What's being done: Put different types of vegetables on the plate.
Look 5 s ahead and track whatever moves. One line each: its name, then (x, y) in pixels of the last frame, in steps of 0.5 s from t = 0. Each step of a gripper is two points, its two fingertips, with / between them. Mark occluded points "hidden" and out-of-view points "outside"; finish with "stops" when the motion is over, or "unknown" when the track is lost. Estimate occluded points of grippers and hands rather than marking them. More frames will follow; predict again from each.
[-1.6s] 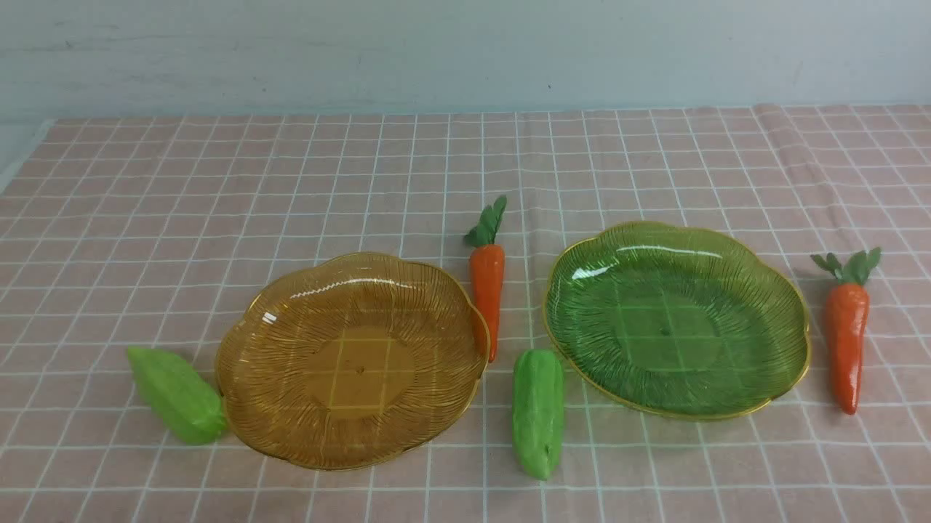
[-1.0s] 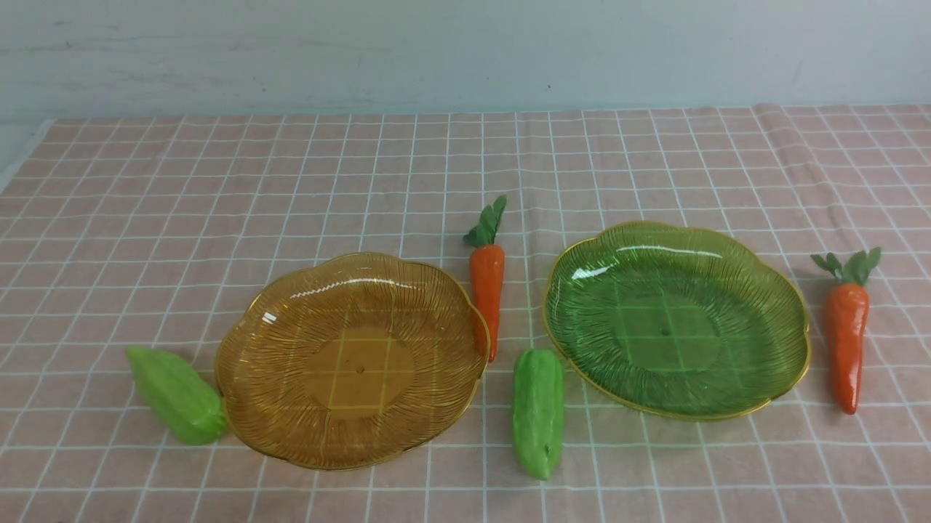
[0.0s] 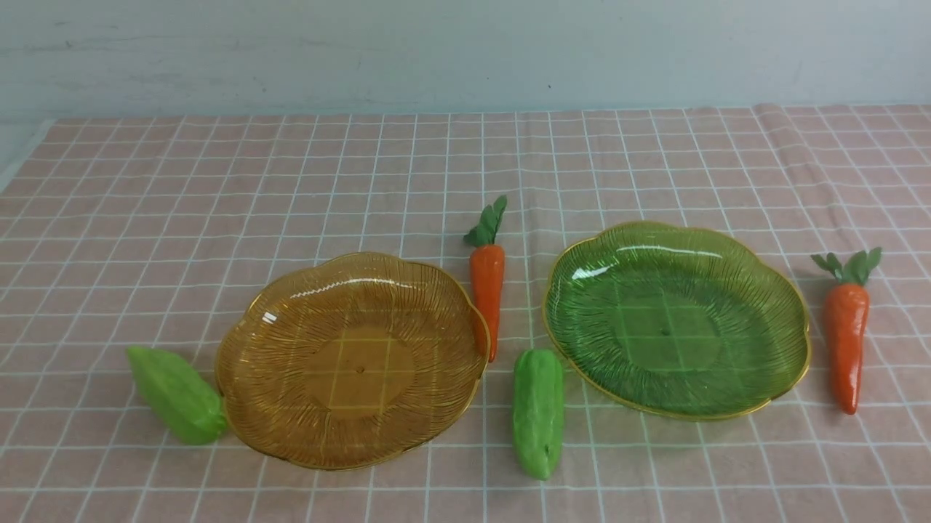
green toy gourd: (177, 395) (177, 395) (176, 396) (173, 397) (162, 353) (225, 338) (319, 357) (349, 363) (340, 362) stops
orange toy carrot: (847, 327) (847, 327) (847, 327) (847, 327) (847, 327) (847, 327) (847, 327) (851, 323) (837, 313) (787, 302) (737, 290)
robot's left gripper: outside (157, 376)/(158, 376) (137, 360)/(144, 356) (139, 404)/(202, 366) (129, 314)/(163, 302) (295, 310)/(337, 311) (355, 282)/(412, 294) (527, 407)/(588, 435) (528, 423)/(589, 448) (527, 451)/(583, 466) (540, 442)/(574, 449)
robot's right gripper: outside outside outside outside outside outside (838, 312)/(897, 330) (848, 267)/(883, 278) (765, 236)/(799, 243) (714, 263)/(745, 268) (702, 270)/(751, 278)

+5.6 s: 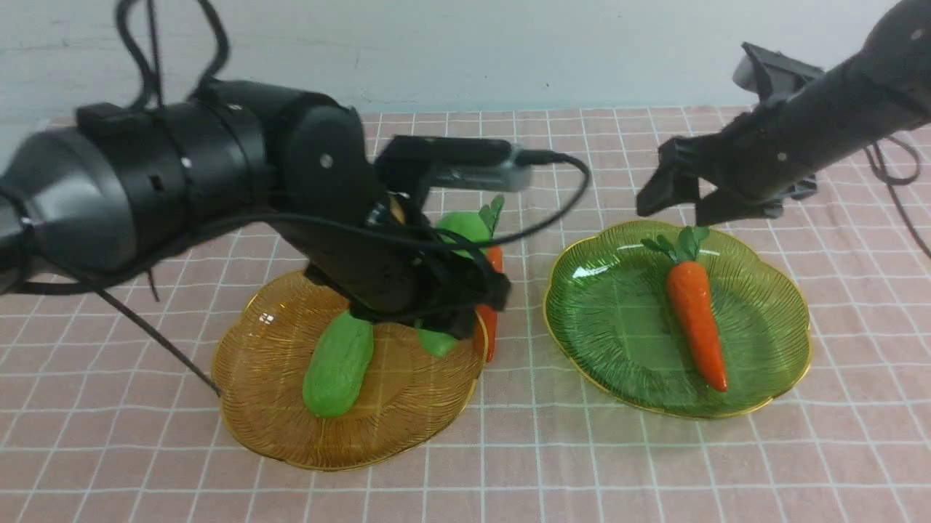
green toy gourd: (340, 362) (340, 362) (349, 363) (367, 366) stops
green toy gourd: (452, 282) (260, 254) (280, 323) (287, 348) stops
orange toy carrot: (487, 276) (487, 276) (486, 276) (498, 175) (562, 213) (640, 292) (638, 307) (637, 318) stops
robot's left gripper: (390, 315)/(424, 318) (256, 295)/(291, 293) (258, 318)/(307, 320) (260, 329)/(289, 330) (225, 292)/(225, 292) (245, 440)/(245, 440) (231, 466)/(231, 466) (251, 403)/(251, 403) (253, 375)/(253, 375) (130, 446)/(130, 446) (115, 452)/(115, 452)
robot's right gripper: (594, 193)/(643, 199) (472, 219)/(518, 219) (464, 274)/(506, 271) (462, 226)/(490, 221) (570, 106)/(607, 102) (616, 297)/(650, 293) (649, 197)/(701, 185) outside outside outside outside

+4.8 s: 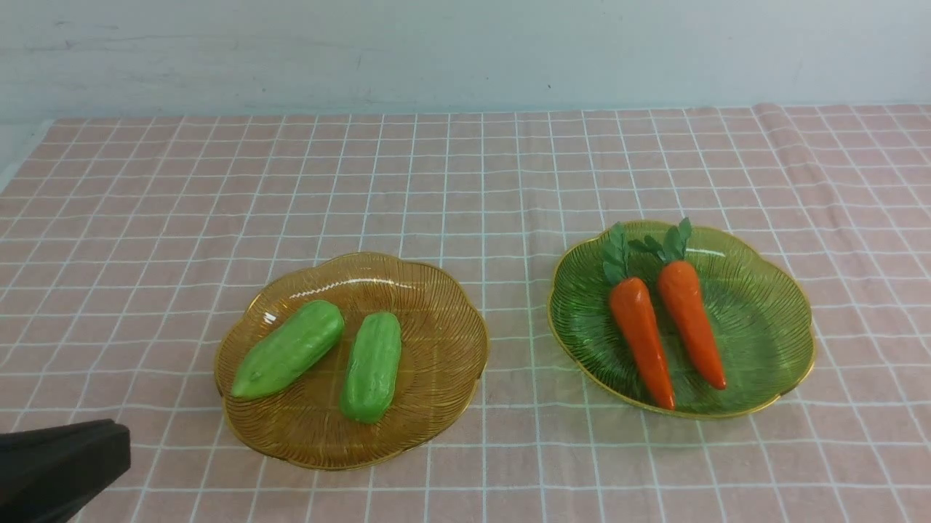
robot's left gripper: (126, 469)/(126, 469) (62, 404)/(62, 404) (62, 522)/(62, 522) outside stops

